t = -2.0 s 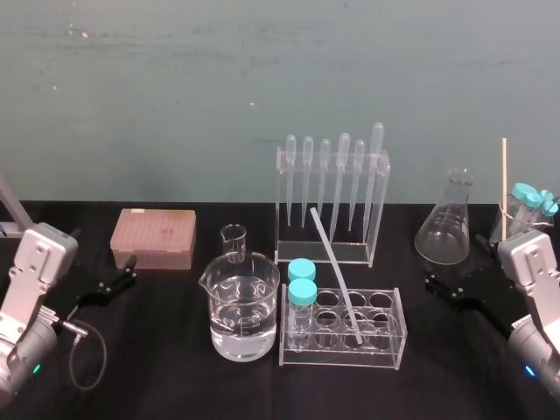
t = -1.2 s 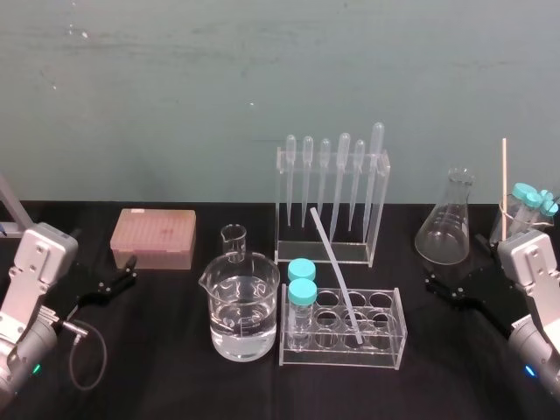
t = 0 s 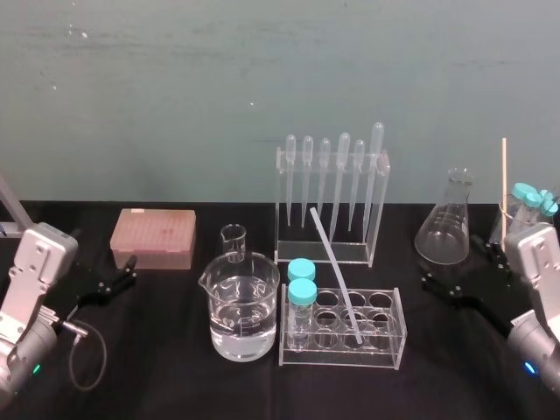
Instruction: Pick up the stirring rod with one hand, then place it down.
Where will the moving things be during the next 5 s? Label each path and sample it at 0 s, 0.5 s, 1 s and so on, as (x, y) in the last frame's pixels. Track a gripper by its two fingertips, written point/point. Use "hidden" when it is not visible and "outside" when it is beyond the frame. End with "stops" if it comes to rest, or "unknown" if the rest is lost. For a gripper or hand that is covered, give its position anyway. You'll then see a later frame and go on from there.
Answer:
white stirring rod: (337, 276) (337, 276) (337, 276) (337, 276) (337, 276) (337, 276) (337, 266) (353, 220) (385, 173) (389, 180) (386, 186)
robot's right gripper: (421, 261)/(468, 238) (350, 234)/(388, 214) (296, 241)/(331, 219) (290, 244)/(325, 221) (296, 238)/(318, 224) (307, 234)/(312, 230) (311, 225)/(315, 222) (339, 175)/(343, 173) (375, 122)/(379, 119) (379, 130)/(383, 127) (374, 135)/(378, 133)

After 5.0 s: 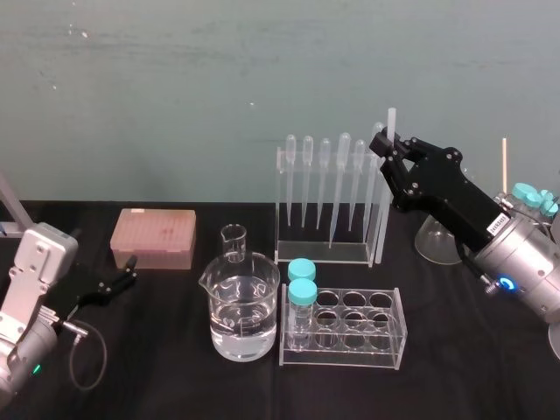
white stirring rod: (386, 186) (384, 188) (384, 188) (383, 191) (382, 192) (380, 194) (378, 196) (375, 203) (365, 229) (353, 244) (350, 258)
robot's right gripper: (374, 135)/(378, 133) (373, 138)/(376, 135) (373, 138)/(377, 136) (371, 141)/(375, 138) (369, 143)/(373, 140) (368, 145)/(372, 142) (367, 145)/(371, 143) (361, 155)/(365, 152) (351, 189)/(354, 186) (336, 200)/(339, 197) (333, 219)/(336, 216)

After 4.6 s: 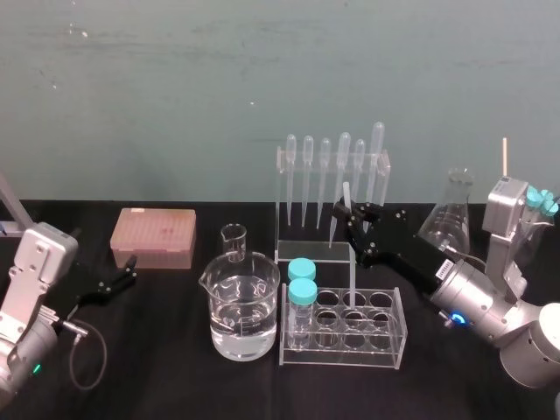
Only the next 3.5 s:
white stirring rod: (351, 246) (350, 261) (348, 270) (345, 272) stops
robot's right gripper: (335, 204)/(338, 201) (333, 222)/(336, 220) (332, 229)/(335, 226) (325, 230)/(337, 220) (317, 236)/(344, 212) (384, 217)/(429, 200) (415, 248)/(462, 238) (415, 246)/(462, 236)

